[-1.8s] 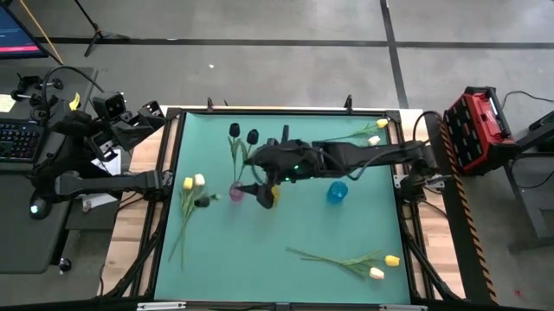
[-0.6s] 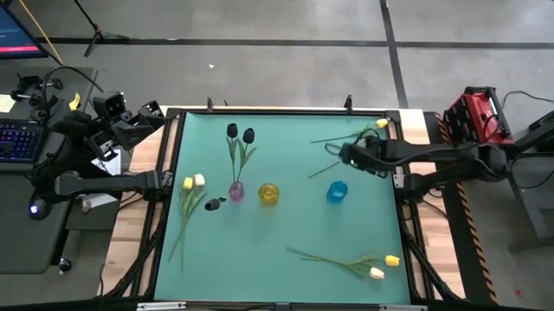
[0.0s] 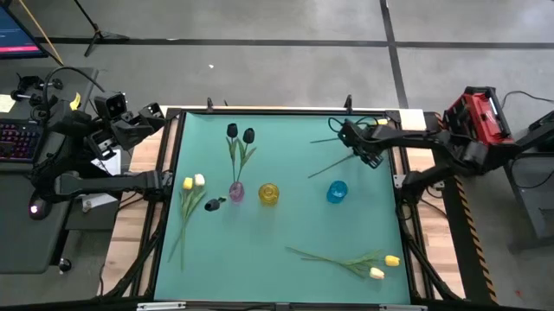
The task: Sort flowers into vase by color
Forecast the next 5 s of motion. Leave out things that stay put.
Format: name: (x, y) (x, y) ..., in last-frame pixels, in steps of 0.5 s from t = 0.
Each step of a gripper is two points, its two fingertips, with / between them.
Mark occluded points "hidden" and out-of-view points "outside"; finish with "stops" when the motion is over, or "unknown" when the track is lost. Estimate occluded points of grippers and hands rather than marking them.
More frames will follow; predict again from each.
cream tulip: (348, 156) (351, 160) (327, 140) (300, 136) (271, 150) (267, 155) (268, 156) stops
robot's right gripper: (350, 145)/(360, 154) (357, 153)/(360, 155) (330, 109)/(330, 109) (292, 144)/(292, 144) (268, 150)/(268, 150) (264, 155)/(264, 155) (273, 171)/(278, 160) (311, 199)/(316, 186) (337, 258)/(349, 250) (380, 294)/(391, 290) (392, 286)/(392, 286)

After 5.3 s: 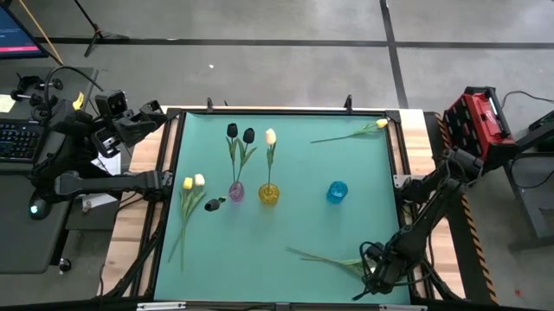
pale pink tulip: (340, 263) (336, 263) (325, 253) (315, 243) (305, 233) (307, 233) (311, 232) (312, 231) (309, 230) (310, 230) (314, 226)
yellow tulip: (355, 262) (356, 262) (346, 251) (336, 240) (326, 230) (329, 228) (330, 226) stops
robot's left gripper: (169, 118)/(159, 124) (169, 117)/(159, 123) (172, 114)/(163, 119) (174, 114)/(165, 119) (174, 114)/(165, 119) (174, 114)/(165, 119) (174, 114)/(165, 119) (174, 115)/(165, 119) (173, 124)/(163, 128) (182, 130)/(174, 134) (184, 132)/(177, 136)
robot's right gripper: (390, 285)/(390, 285) (383, 280)/(383, 280) (351, 241)/(351, 241) (340, 248)/(340, 248) (313, 239)/(319, 242) (313, 229)/(324, 235) (327, 226)/(338, 232) (323, 227)/(330, 231) (315, 220)/(321, 225) (312, 226)/(319, 231) (318, 231)/(324, 235)

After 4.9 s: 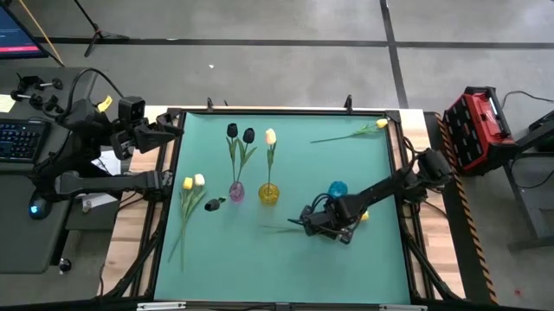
pale pink tulip: (313, 229) (318, 215) (324, 200) (315, 173) (295, 150) (291, 155) (287, 160) (283, 166) (283, 169) (285, 170) (287, 171)
robot's left gripper: (184, 132)/(177, 137) (184, 132)/(177, 136) (184, 131)/(177, 135) (185, 126)/(178, 130) (185, 126)/(178, 130) (186, 119)/(180, 123) stops
robot's right gripper: (316, 230)/(323, 234) (323, 231)/(324, 231) (317, 219)/(317, 219) (315, 162)/(315, 162) (294, 142)/(294, 142) (287, 152)/(287, 152) (285, 155)/(285, 155) (279, 173)/(279, 173) (274, 183)/(279, 170) (290, 197)/(296, 175) (297, 214)/(302, 192)

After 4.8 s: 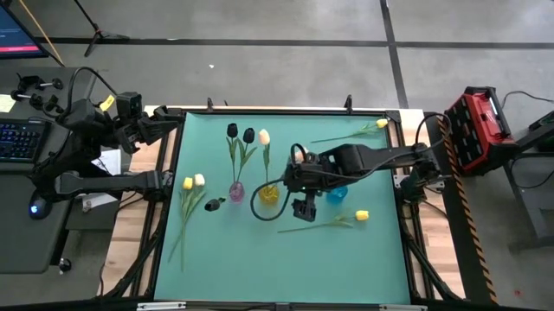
cream tulip: (187, 214) (187, 214) (187, 214) (187, 214) (187, 214) (187, 214) (189, 213) (193, 211) (199, 203) (212, 170) (225, 138)
robot's left gripper: (186, 120)/(180, 123) (191, 125)/(186, 129) (190, 175)/(193, 177) (195, 204)/(201, 206) (186, 222)/(193, 224) (181, 224)/(188, 226) (184, 226)/(185, 226) (187, 223)/(187, 223) (190, 212)/(190, 212) (197, 162)/(197, 162) (211, 124)/(211, 124)
robot's right gripper: (293, 205)/(298, 184) (308, 228)/(312, 206) (324, 251)/(330, 232) (317, 253)/(323, 233) (313, 247)/(318, 228) (309, 247)/(315, 228) (308, 246)/(314, 227) (306, 245)/(312, 226) (306, 245)/(312, 226) (301, 247)/(305, 227) (283, 216)/(290, 193)

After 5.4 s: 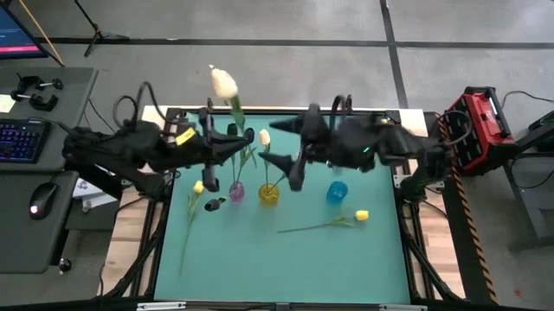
cream tulip: (235, 112) (252, 117) (257, 116) (256, 115) (261, 128) (267, 151) (273, 173) (270, 169) (269, 168) (269, 171) (261, 184)
robot's left gripper: (247, 139)/(247, 139) (257, 139)/(257, 139) (266, 144)/(266, 144) (263, 143)/(263, 143) (242, 131)/(245, 142) (212, 116)/(216, 129) (218, 118)/(220, 129) (217, 115)/(219, 126) (216, 113)/(219, 124) (216, 113)/(219, 124) (209, 109)/(210, 120)
robot's right gripper: (261, 154)/(270, 128) (254, 135)/(262, 111) (252, 133)/(256, 119) (254, 127)/(255, 126) (273, 122)/(273, 122) (282, 187)/(282, 187) (269, 187)/(269, 187) (267, 169)/(267, 169) (268, 167)/(268, 167) (266, 174)/(267, 170) (269, 189)/(271, 173)

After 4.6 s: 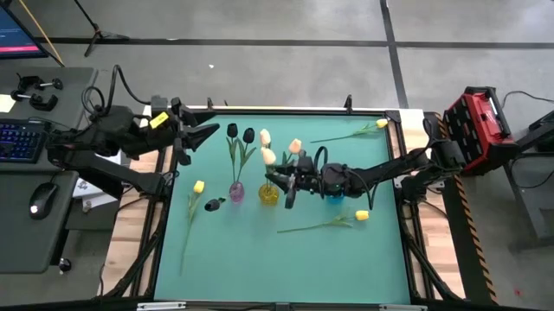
yellow tulip: (328, 223) (328, 223) (328, 224) (329, 226) (329, 228) (332, 210) (336, 186) (339, 163) (357, 149) (348, 158) (337, 170)
cream tulip: (269, 173) (259, 187) (255, 191) (253, 192) stops
robot's left gripper: (216, 113)/(218, 124) (207, 109)/(209, 119) (205, 107)/(207, 118) (204, 106)/(206, 117) (200, 104)/(202, 115) (198, 103)/(199, 114) (196, 103)/(197, 113) (194, 99)/(194, 109) stops
robot's right gripper: (266, 175)/(268, 168) (273, 190)/(276, 174) (301, 223)/(302, 214) (337, 224)/(352, 230) (331, 222)/(345, 230) (338, 223)/(350, 228) (342, 231)/(342, 231) (336, 163)/(336, 163) (355, 146)/(355, 146) (347, 158)/(348, 158) (339, 174)/(351, 163)

